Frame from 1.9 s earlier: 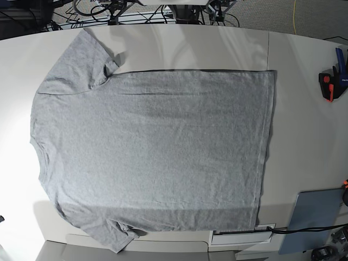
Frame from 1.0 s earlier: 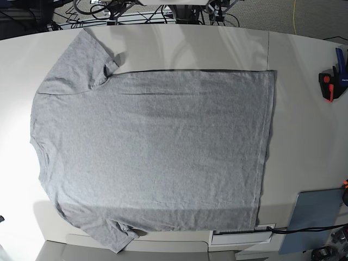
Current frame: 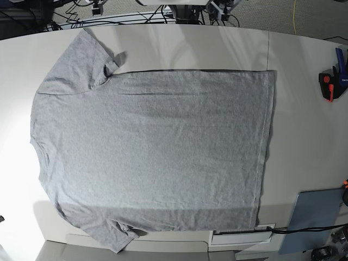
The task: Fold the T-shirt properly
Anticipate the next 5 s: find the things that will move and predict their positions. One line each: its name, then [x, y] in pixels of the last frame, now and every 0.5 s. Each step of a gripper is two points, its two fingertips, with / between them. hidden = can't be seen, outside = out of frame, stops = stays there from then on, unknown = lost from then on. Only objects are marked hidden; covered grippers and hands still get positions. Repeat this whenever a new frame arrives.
robot's left gripper: [217, 7]/[214, 7] outside outside [254, 1]/[250, 0] [271, 37]/[267, 35] [280, 64]/[275, 55] [263, 66]/[260, 55] [263, 74]/[260, 64] [270, 89]/[267, 79] [266, 87]/[264, 77] [264, 82]/[264, 80]
robot's right gripper: outside outside outside [69, 1]/[67, 2] [55, 37]/[53, 38] [42, 55]/[40, 58] [38, 54]/[31, 64] [37, 56]/[30, 65] [37, 56]/[30, 65] [37, 56]/[30, 65] [42, 62]/[34, 72]

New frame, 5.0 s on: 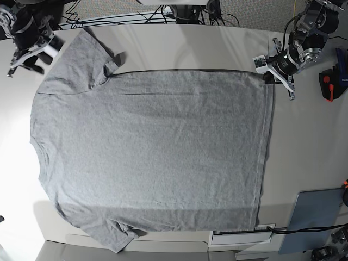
grey T-shirt: [149, 145] [149, 145] [149, 145] [149, 145] [149, 146] [149, 146] [149, 145] [148, 128] [152, 116] [151, 131] [153, 136]
robot's left gripper: [264, 82]/[264, 80] [264, 82]/[264, 81] [264, 83]/[264, 81] [264, 83]/[264, 81] [264, 83]/[264, 81] [264, 83]/[264, 81] [264, 82]/[263, 81] [271, 62]/[270, 60] [280, 41]/[279, 40] [280, 74]/[279, 73] [271, 100]/[270, 98]
robot's right gripper: [42, 61]/[36, 71] [31, 52]/[28, 64] [50, 45]/[49, 57] [59, 57]/[57, 68] [67, 63]/[64, 74] [63, 66]/[60, 77] [58, 67]/[58, 68] [49, 45]/[49, 46] [45, 40]/[44, 41] [36, 79]/[35, 80] [37, 104]/[36, 105]

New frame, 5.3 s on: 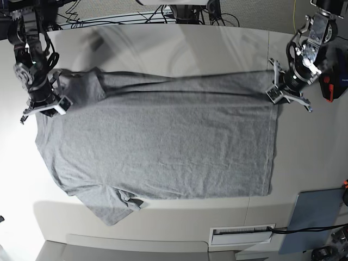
grey T-shirt: [154, 138] [154, 139] [153, 141] [153, 141] [153, 141] [153, 141] [153, 140] [152, 135] [152, 125] [152, 125] [149, 112]
robot's left gripper: [274, 106]/[273, 105] [271, 109]/[270, 108] [273, 119]/[272, 118] [274, 118]/[272, 116] [276, 122]/[267, 112] [263, 115]/[263, 114] [258, 113]/[258, 113] [259, 99]/[258, 99] [260, 75]/[260, 75] [260, 76]/[259, 76] [259, 71]/[259, 71]
robot's right gripper: [47, 112]/[47, 113] [52, 121]/[51, 122] [50, 120]/[50, 120] [50, 119]/[50, 120] [54, 117]/[47, 126] [43, 114]/[43, 115] [51, 91]/[51, 91] [48, 81]/[48, 81] [40, 56]/[40, 56] [43, 78]/[42, 78] [38, 59]/[38, 59]

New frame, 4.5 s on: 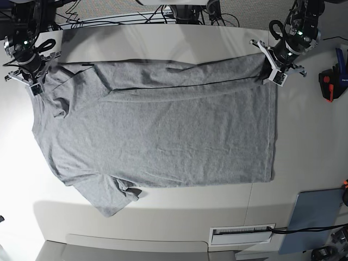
grey T-shirt: [152, 125] [149, 112] [147, 101] [150, 97] [155, 96] stops
robot's left gripper: [260, 76]/[259, 76] [259, 71]/[259, 71] [260, 50]/[259, 49] [261, 46]/[261, 46] [276, 58]/[275, 58] [291, 83]/[279, 75] [301, 135]/[290, 132] [291, 168]/[280, 167] [291, 159]/[280, 160] [277, 154]/[267, 154] [266, 154]/[263, 154]
robot's right gripper: [43, 78]/[42, 78] [38, 59]/[38, 59] [30, 44]/[29, 44] [29, 40]/[29, 40] [23, 56]/[23, 56] [29, 72]/[19, 77] [34, 108]/[20, 112] [49, 137]/[37, 140] [63, 142]/[51, 145] [67, 143]/[55, 146] [69, 151]/[56, 154]

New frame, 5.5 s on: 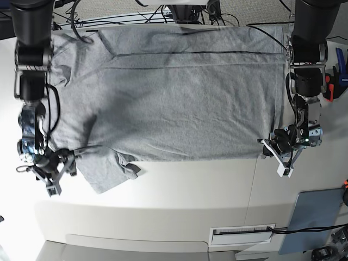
grey T-shirt: [155, 96] [155, 96] [155, 96] [156, 97] [157, 102] [158, 99] [159, 92] [160, 84] [159, 78] stops
robot's left gripper: [268, 154]/[266, 153] [268, 152]/[266, 152] [268, 153]/[266, 153] [268, 153]/[266, 153] [266, 168]/[265, 168] [269, 161]/[267, 161] [274, 141]/[272, 141] [275, 120]/[274, 120] [275, 115]/[274, 115] [277, 112]/[275, 111] [277, 110]/[276, 110]
robot's right gripper: [74, 168]/[58, 172] [79, 156]/[63, 158] [78, 152]/[63, 154] [75, 151]/[73, 151] [63, 153]/[62, 154] [55, 153]/[54, 154] [41, 141]/[40, 141] [39, 119]/[38, 119] [38, 100]/[37, 100] [43, 90]/[42, 90] [44, 81]/[44, 81]

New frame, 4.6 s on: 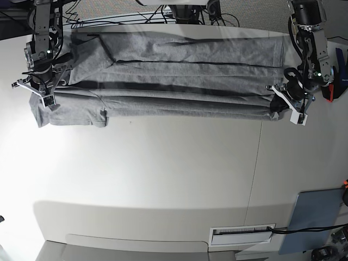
robot's left gripper: [277, 112]/[275, 111] [277, 110]/[276, 110] [286, 110]/[275, 107] [289, 110]/[277, 108] [288, 99]/[277, 96] [297, 82]/[287, 82] [286, 78]/[277, 81] [275, 94]/[269, 100] [271, 92]/[270, 93] [275, 96]/[274, 96] [276, 100]/[271, 103]
robot's right gripper: [42, 88]/[42, 88] [45, 81]/[44, 81] [43, 74]/[41, 75] [47, 74]/[37, 78] [56, 90]/[44, 93] stops

